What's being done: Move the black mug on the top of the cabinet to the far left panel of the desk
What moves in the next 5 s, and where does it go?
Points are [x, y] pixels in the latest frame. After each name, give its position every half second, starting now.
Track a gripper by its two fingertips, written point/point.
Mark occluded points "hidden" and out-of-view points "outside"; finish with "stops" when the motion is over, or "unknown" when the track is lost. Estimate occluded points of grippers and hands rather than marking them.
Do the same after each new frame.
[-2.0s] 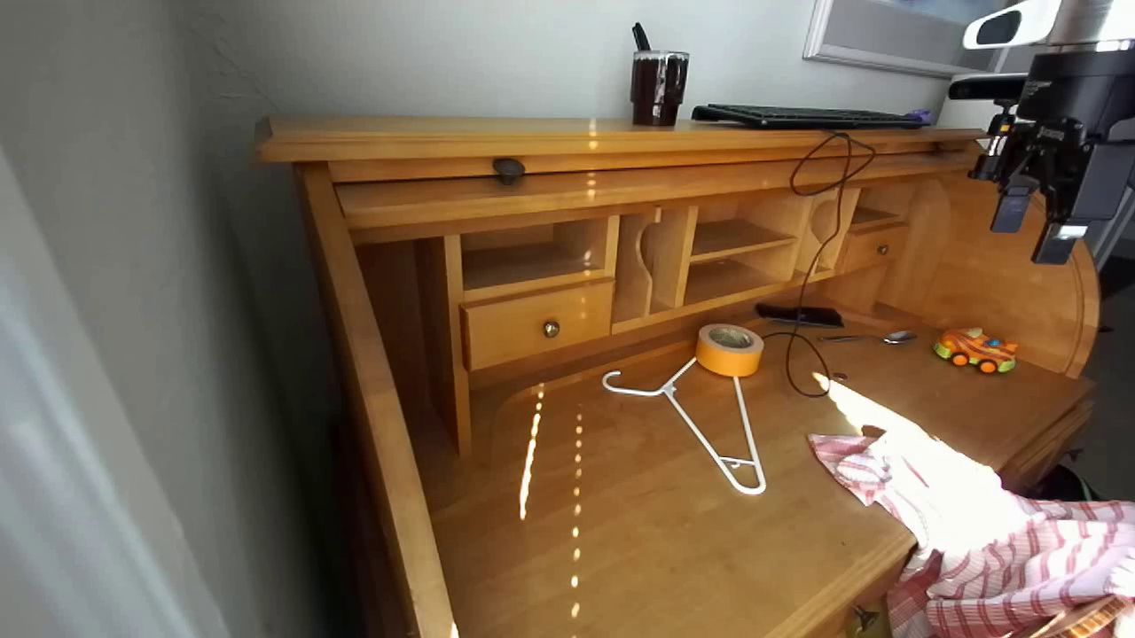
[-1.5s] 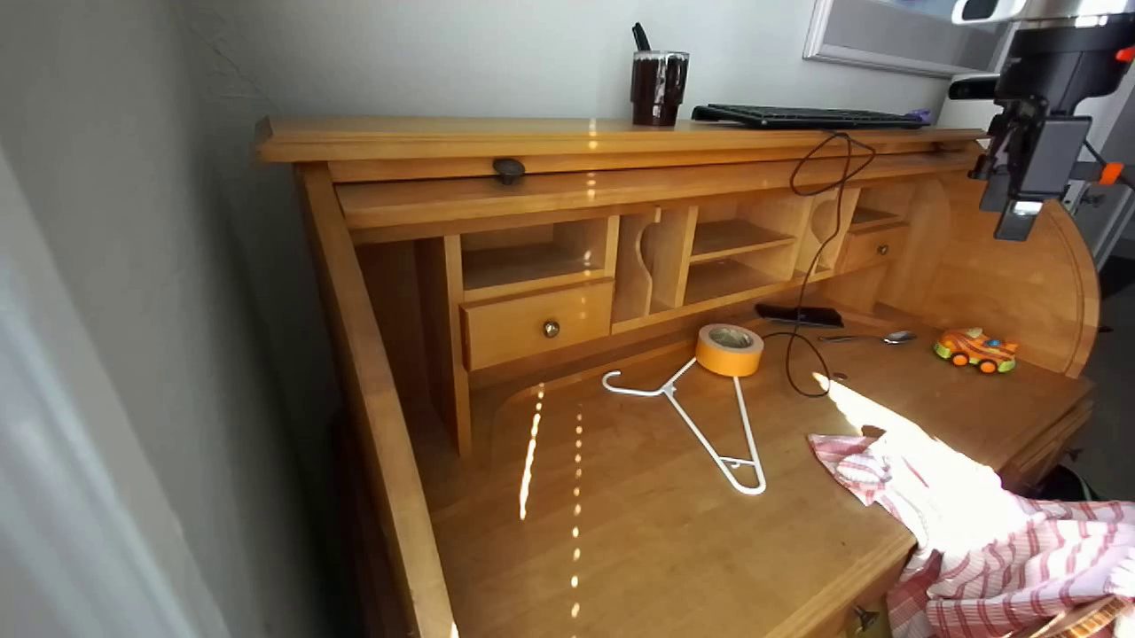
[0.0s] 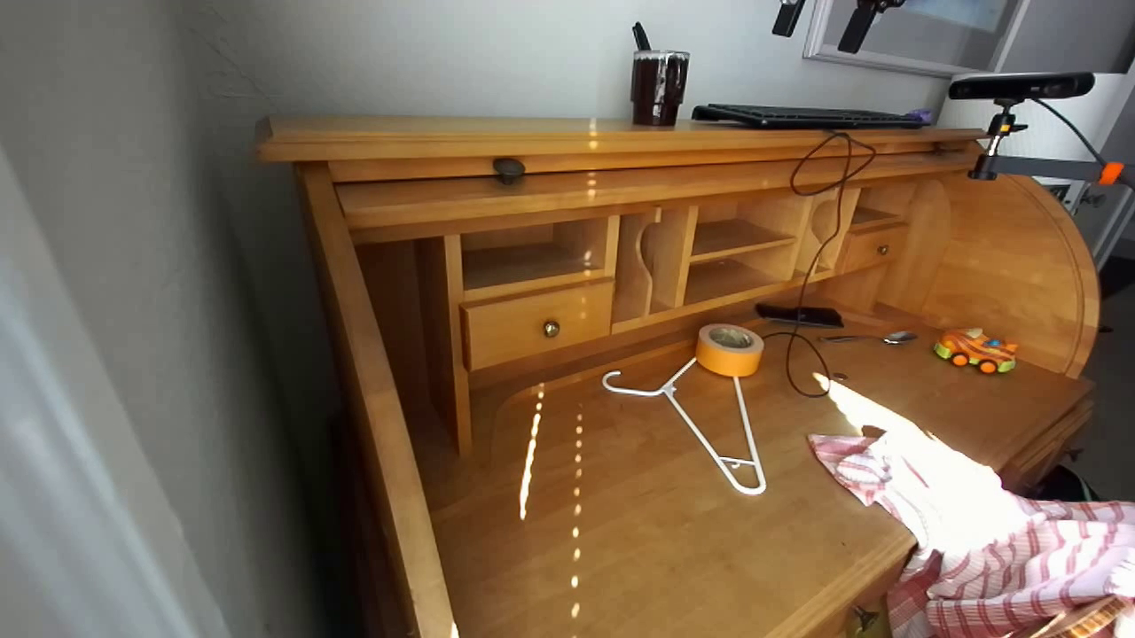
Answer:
black mug with a marker inside: [658, 87] [658, 87] [658, 87] [658, 87] [656, 87] [658, 70] [694, 42] [704, 110] [700, 208] [685, 267] [668, 334]
gripper: [846, 52]/[786, 39] [779, 51]/[717, 32] [733, 58]/[672, 45] [698, 68]/[664, 63] [688, 69]/[665, 67] [682, 61]/[671, 59] outside [793, 72]/[789, 71] [744, 201]/[740, 205] [734, 231]/[731, 236] [713, 328]/[712, 337]

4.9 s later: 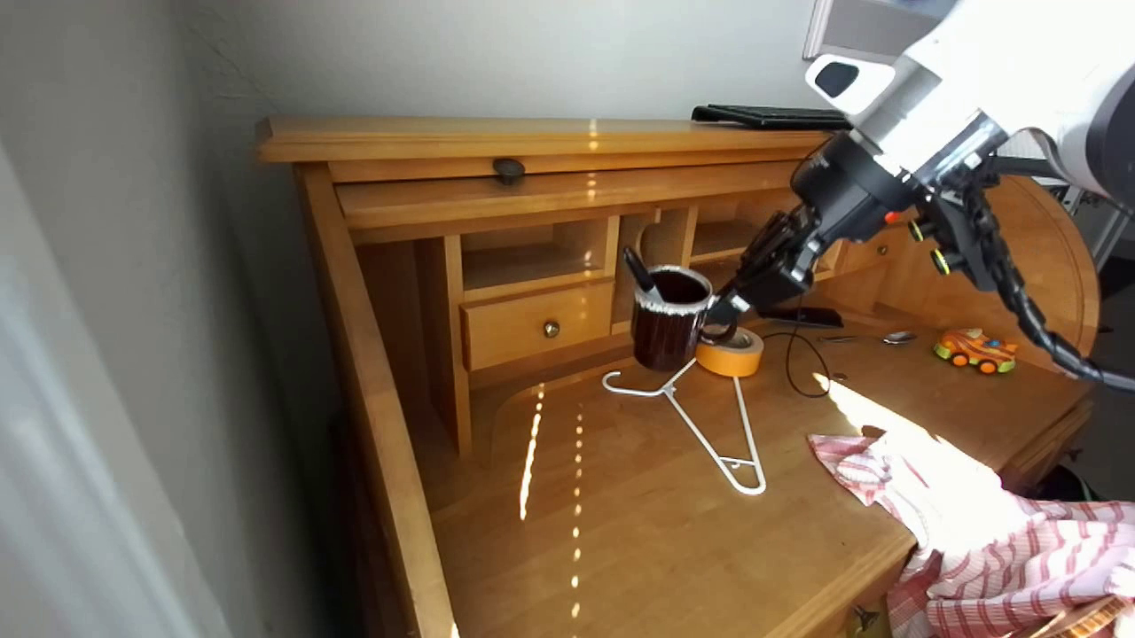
black mug with a marker inside: [672, 317] [640, 440] [610, 454] [581, 440] [552, 436] [510, 441] [476, 441] [458, 442] [448, 446] [444, 455] [443, 455]
gripper: [717, 308]/[716, 316] [684, 438]/[684, 451] [632, 440]/[631, 452] [604, 424]/[603, 435] [598, 428]/[596, 439] [550, 433]/[545, 443] [512, 440]/[506, 449] [493, 430]/[486, 438] [485, 446]/[478, 454] [482, 450]/[474, 459] [484, 431]/[458, 459]

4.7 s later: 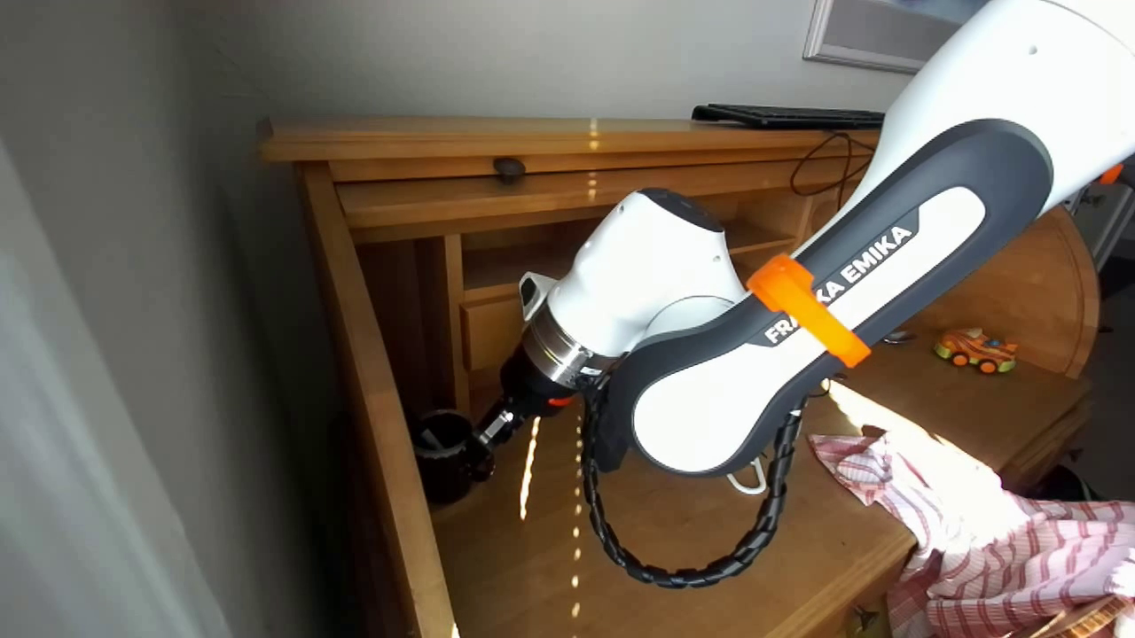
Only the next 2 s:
gripper: [481, 449]/[471, 460] [487, 427]/[453, 464] [516, 440]/[479, 502] [656, 349]/[635, 417] [812, 220]/[788, 281]

